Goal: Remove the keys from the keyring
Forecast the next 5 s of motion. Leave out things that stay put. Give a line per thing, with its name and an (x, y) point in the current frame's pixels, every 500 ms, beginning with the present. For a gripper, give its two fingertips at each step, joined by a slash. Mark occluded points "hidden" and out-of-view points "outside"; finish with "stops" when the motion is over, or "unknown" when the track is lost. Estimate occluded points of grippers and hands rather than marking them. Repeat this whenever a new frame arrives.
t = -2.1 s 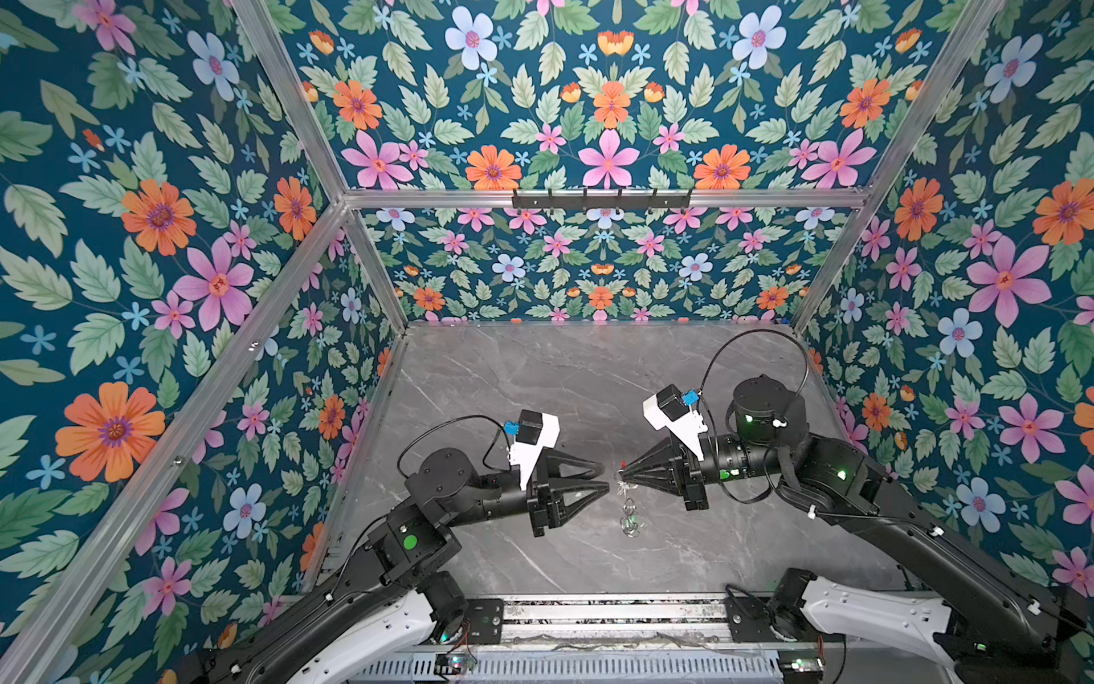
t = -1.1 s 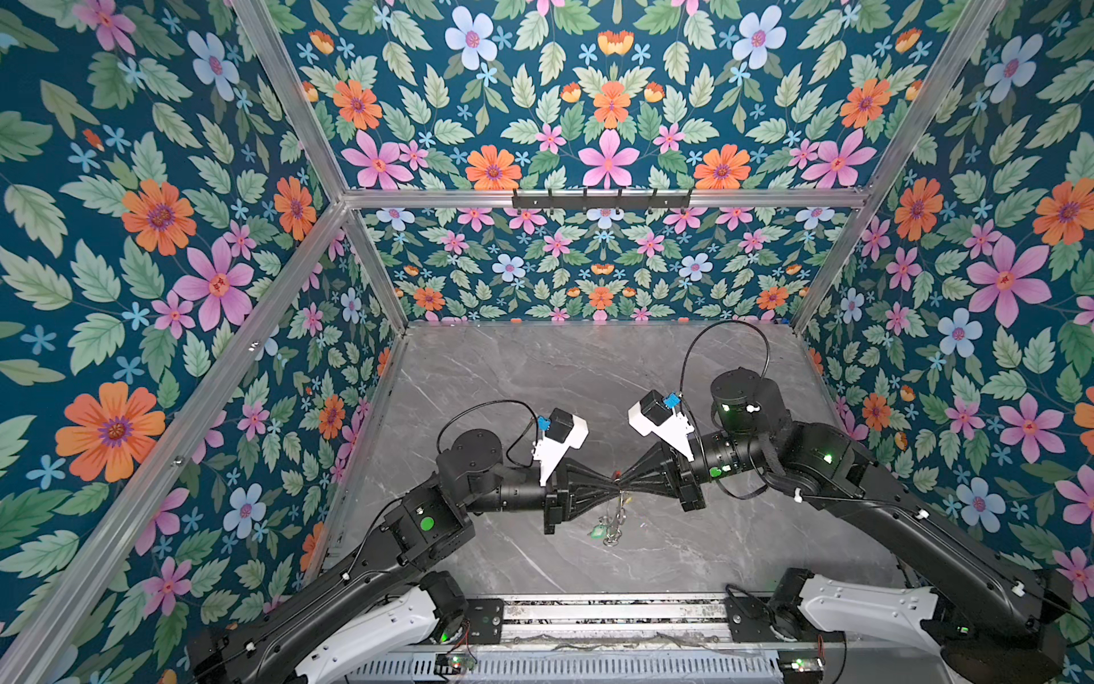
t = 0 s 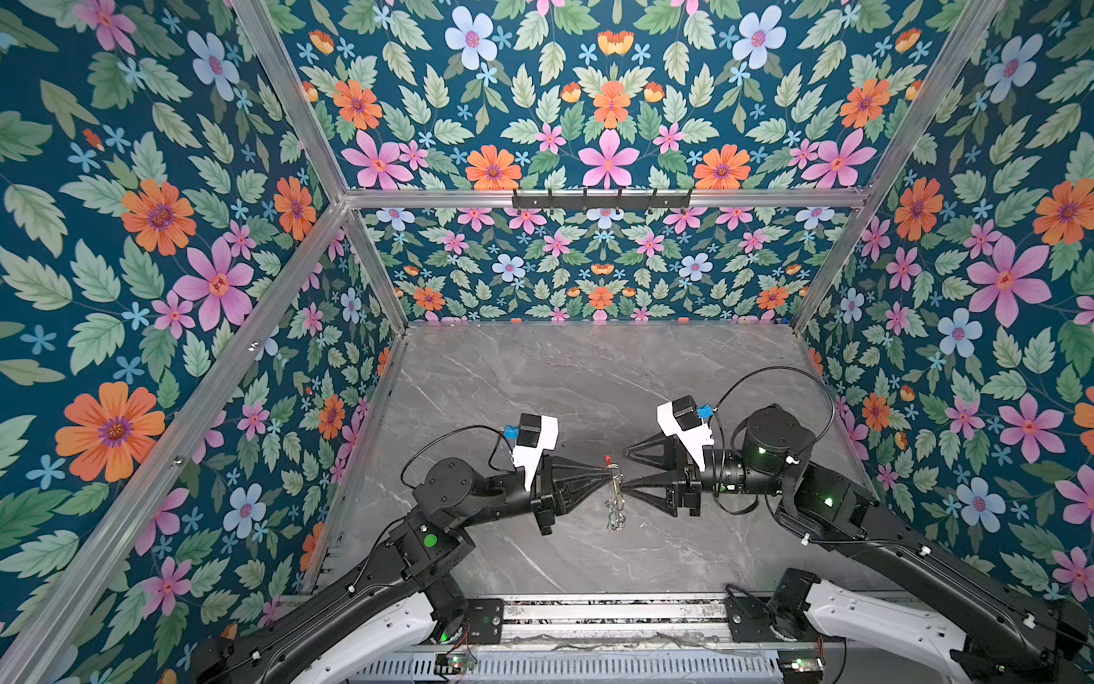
large metal keyring with red handle: (614, 492) (608, 493) (604, 491) (596, 498) (603, 486) (609, 498) (593, 481) (599, 484) (609, 482) (619, 494) (620, 502)
green-capped key: (614, 518) (597, 523) (605, 519) (602, 528) (614, 511) (610, 523) (588, 508) (597, 514) (608, 510) (622, 519) (620, 526)
robot's left gripper: (611, 474)/(611, 475) (609, 472)/(609, 473) (605, 469)/(605, 469) (607, 471)/(607, 471) (602, 472)/(602, 473) (599, 467)/(599, 467) (594, 460)/(594, 461) (596, 460)/(596, 461) (581, 451)/(589, 474) (604, 462)/(610, 477) (613, 473)/(616, 479)
robot's right gripper: (620, 486)/(622, 456) (613, 485)/(613, 474) (609, 485)/(609, 483) (602, 489)/(602, 487) (635, 487)/(638, 458) (607, 462)/(608, 444) (601, 464)/(601, 456) (603, 459)/(603, 458) (618, 454)/(618, 454) (622, 477)/(622, 477) (621, 482)/(621, 481)

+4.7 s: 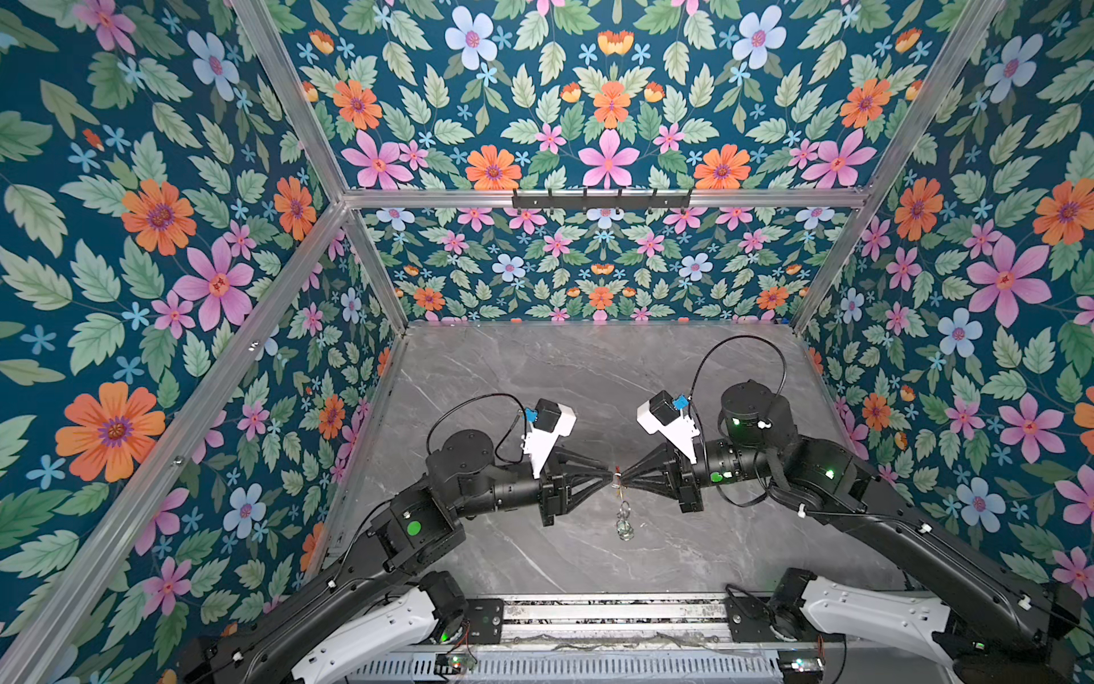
green-capped key: (624, 527) (618, 526) (612, 524) (613, 522) (616, 523) (607, 523) (600, 522) (598, 524) (596, 531) stops
robot's right gripper: (622, 480)/(622, 479) (622, 482)/(622, 481) (621, 481)/(621, 480) (630, 485)/(634, 461) (621, 499)/(623, 470) (614, 492)/(615, 474) (613, 487)/(613, 486) (615, 489)/(615, 484) (615, 501)/(616, 479) stops

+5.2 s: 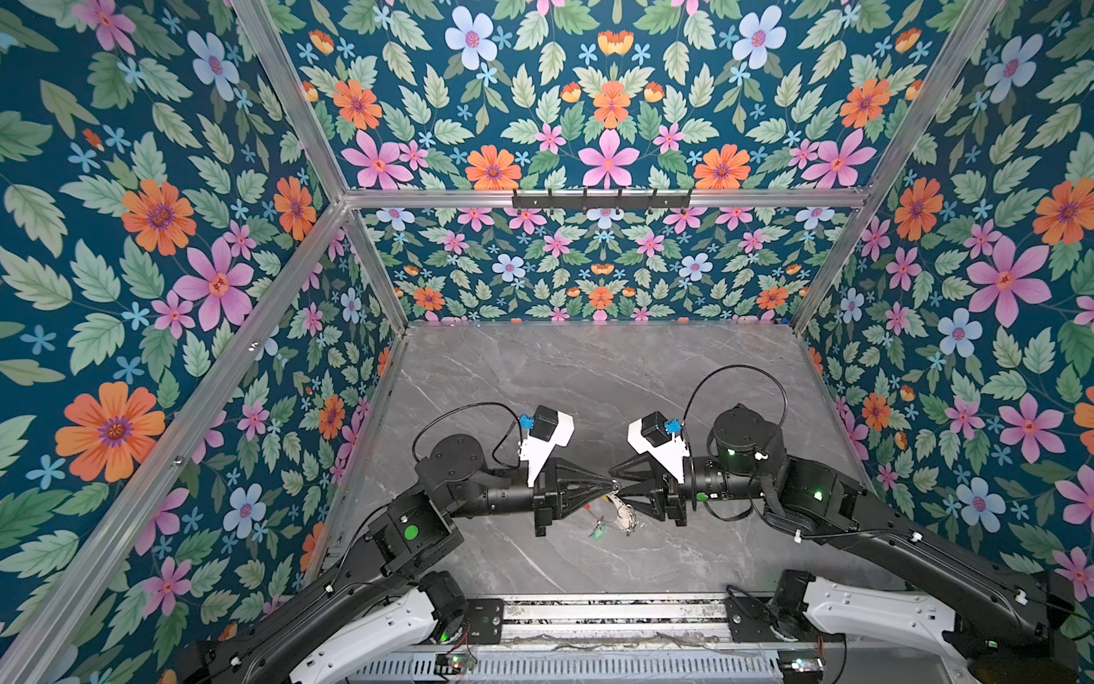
large metal keyring with red handle: (614, 508) (614, 511) (615, 516) (613, 520) (605, 523) (612, 536) (617, 542) (612, 537) (612, 537) (609, 534) (598, 539)
yellow-capped key: (612, 498) (615, 501) (615, 507) (615, 512) (615, 517) (615, 521) (615, 525) (614, 525) (614, 523) (613, 522) (609, 505)
green-capped key: (598, 528) (602, 527) (603, 531) (601, 537) (590, 548) (602, 554) (617, 574) (602, 566) (606, 559) (594, 555) (579, 592)
robot's left gripper: (613, 487)/(613, 487) (612, 485)/(612, 485) (612, 491)/(612, 491) (612, 507)/(612, 507) (614, 511)/(614, 511) (613, 515)/(613, 516) (612, 516)/(612, 516) (612, 513)/(612, 514) (612, 512)/(612, 513) (612, 511)/(612, 511) (611, 504)/(611, 504)
robot's right gripper: (608, 496)/(611, 475) (609, 489)/(610, 479) (619, 510)/(621, 480) (630, 519)/(631, 488) (609, 541)/(609, 507) (616, 531)/(617, 498) (617, 523)/(618, 504) (617, 520)/(618, 506) (618, 520)/(619, 504) (616, 519)/(616, 505) (613, 515)/(613, 514)

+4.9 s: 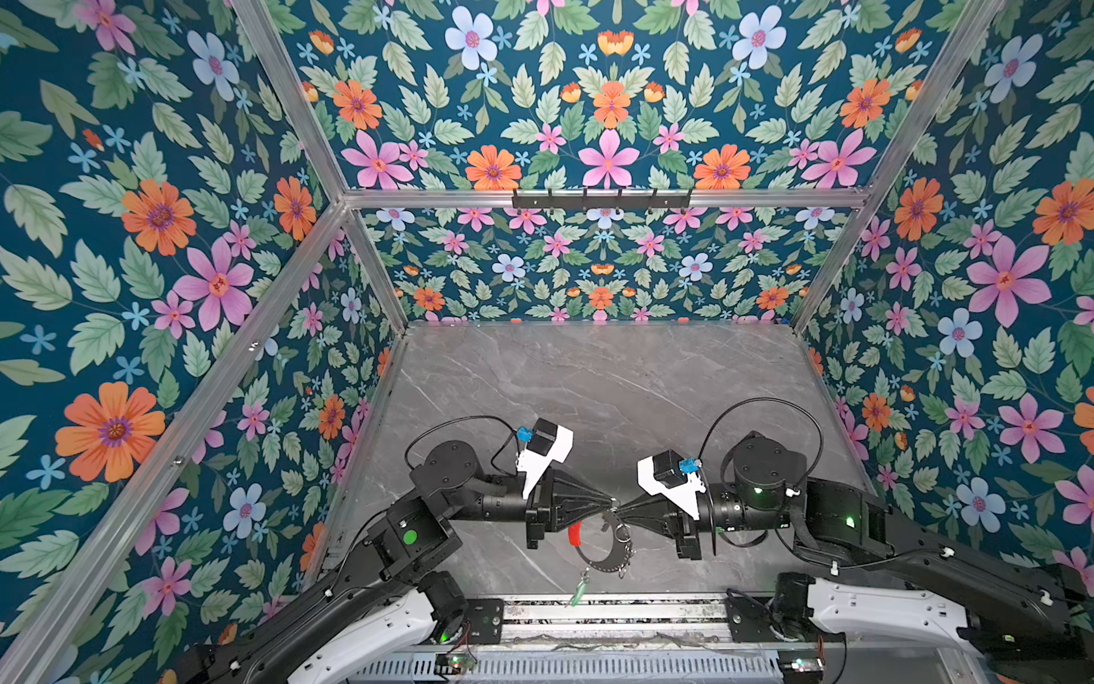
large metal keyring with red handle: (600, 539) (592, 539) (588, 540) (597, 534) (592, 532) (587, 530) (591, 523) (603, 511) stops
yellow-capped key: (610, 510) (603, 485) (591, 475) (591, 481) (599, 480) (604, 479) (608, 480) (612, 478) (605, 474) (610, 484) (613, 494)
green-capped key: (579, 590) (575, 601) (567, 608) (581, 592) (574, 573) (575, 570) (576, 567) (609, 542) (599, 527) (589, 531) (583, 538)
robot's left gripper: (612, 505)/(612, 505) (608, 498)/(608, 498) (601, 490)/(601, 491) (601, 492)/(601, 492) (600, 485)/(600, 486) (593, 478)/(593, 478) (591, 478)/(591, 478) (594, 478)/(594, 478) (597, 479)/(597, 480) (605, 483)/(605, 483) (610, 495)/(610, 496)
robot's right gripper: (615, 516)/(615, 514) (599, 509)/(599, 508) (590, 501)/(590, 500) (601, 505)/(601, 504) (601, 504)/(601, 502) (596, 497)/(596, 495) (596, 493)/(596, 492) (607, 489)/(607, 488) (605, 492)/(607, 484) (626, 515)/(633, 484) (625, 508)/(626, 474)

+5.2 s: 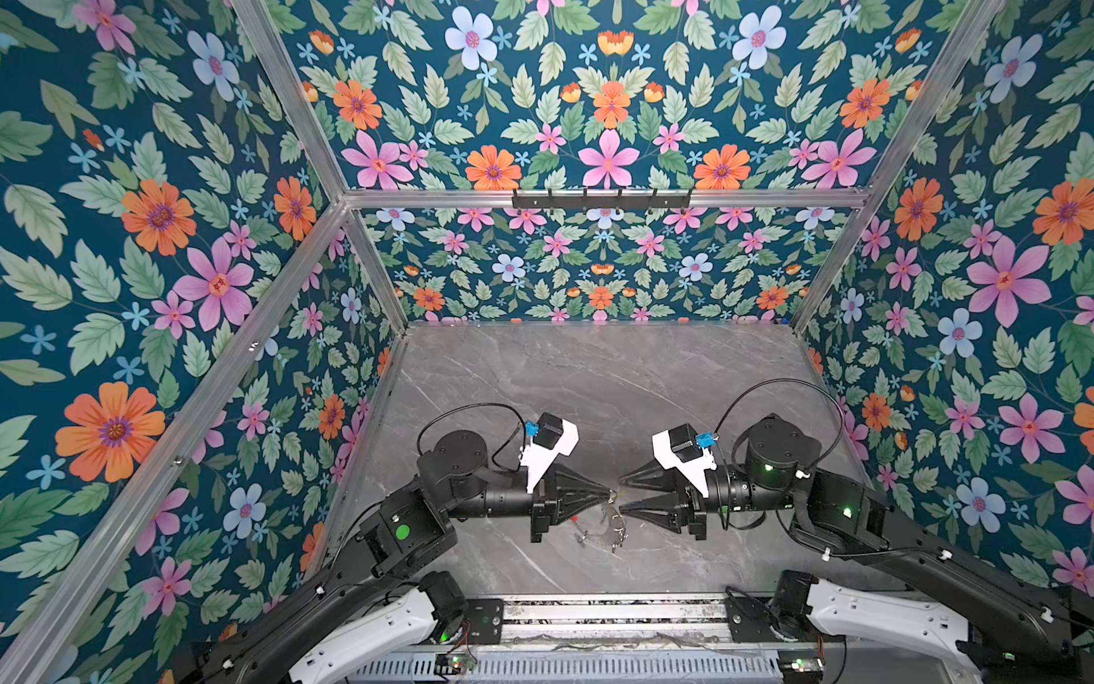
yellow-capped key: (614, 498) (614, 499) (610, 498) (610, 496) (611, 487) (612, 481) (614, 484) (618, 489) (614, 487) (614, 474) (607, 484)
green-capped key: (581, 540) (609, 545) (595, 534) (576, 549) (590, 538) (602, 529) (599, 535) (594, 548) (580, 555) (593, 519) (587, 525)
robot's left gripper: (610, 496)/(610, 496) (610, 498)/(611, 499) (609, 496)/(609, 496) (608, 491)/(609, 494) (601, 470)/(606, 483) (607, 476)/(609, 482) (609, 479)/(610, 479) (609, 486)/(609, 487) (598, 491)/(598, 492) (604, 479)/(604, 479) (593, 487)/(593, 488)
robot's right gripper: (620, 508)/(619, 483) (614, 498)/(614, 483) (611, 500)/(611, 491) (609, 493)/(609, 492) (613, 478)/(613, 477) (613, 475)/(613, 474) (613, 474)/(613, 473) (622, 492)/(626, 466) (626, 511)/(630, 482) (602, 509)/(604, 486) (616, 528)/(615, 499)

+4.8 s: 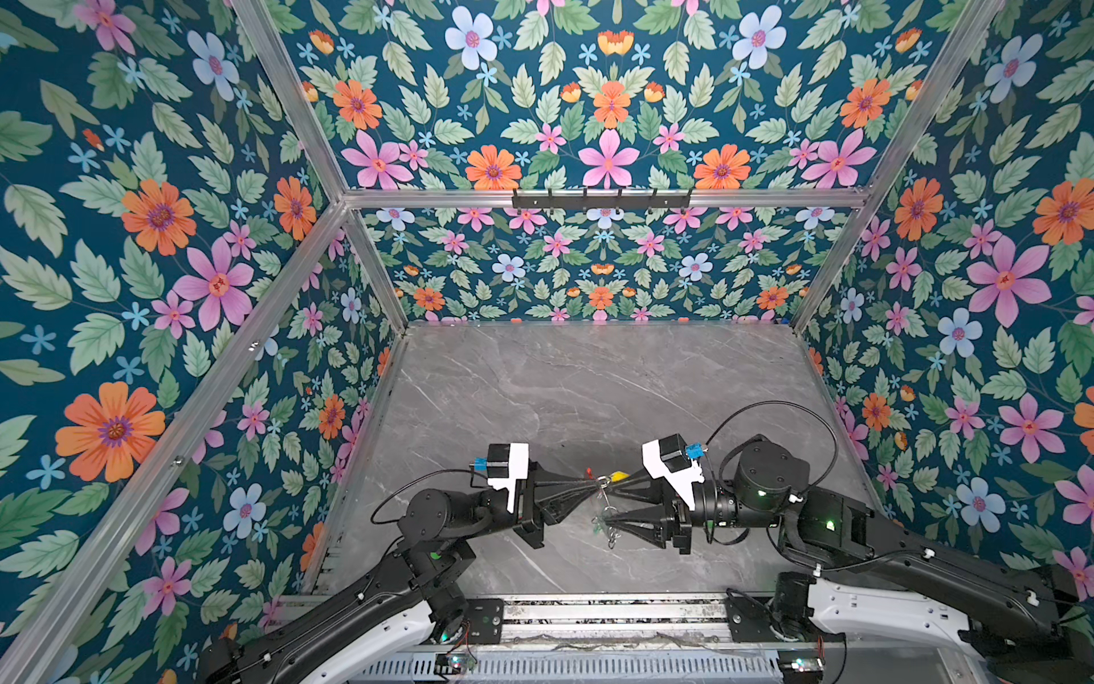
large metal keyring with red handle: (602, 508) (585, 506) (595, 532) (602, 539) (600, 530) (597, 537) (585, 530) (614, 518) (597, 540) stops
yellow-capped key: (615, 477) (595, 494) (605, 514) (610, 520) (607, 518) (610, 522) (605, 522) (603, 501) (600, 494) (601, 500) (602, 505)
green-capped key: (598, 527) (569, 523) (582, 542) (600, 559) (583, 545) (595, 571) (595, 559) (607, 532) (564, 590) (566, 578) (567, 565)
robot's left gripper: (597, 484)/(597, 485) (590, 494)/(590, 495) (594, 511)/(594, 512) (596, 516)/(596, 517) (598, 516)/(597, 517) (597, 516)/(597, 517) (599, 513)/(599, 514) (597, 503)/(597, 503) (597, 498)/(597, 498) (594, 500)/(594, 501) (595, 507)/(595, 508)
robot's right gripper: (606, 519)/(606, 492) (637, 516)/(639, 482) (626, 521)/(624, 483) (620, 531)/(613, 500) (617, 527)/(612, 509) (614, 518)/(613, 516) (606, 515)/(606, 514) (607, 494)/(607, 493) (593, 491)/(593, 490) (604, 494)/(604, 487) (629, 507)/(627, 477)

